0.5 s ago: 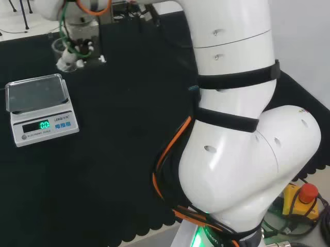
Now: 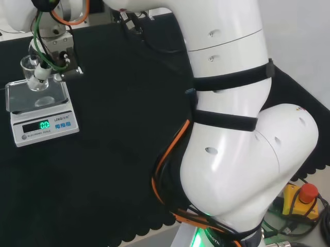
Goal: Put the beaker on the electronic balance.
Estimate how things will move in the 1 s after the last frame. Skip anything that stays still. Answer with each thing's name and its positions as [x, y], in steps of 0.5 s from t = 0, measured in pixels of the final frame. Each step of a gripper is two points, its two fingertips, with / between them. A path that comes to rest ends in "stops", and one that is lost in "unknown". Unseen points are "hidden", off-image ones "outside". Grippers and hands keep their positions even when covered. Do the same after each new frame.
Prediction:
clear glass beaker: [35, 74] [37, 82] [36, 83]
robot gripper: [33, 84]/[35, 69] [35, 93]/[36, 77] [34, 94]/[35, 77]

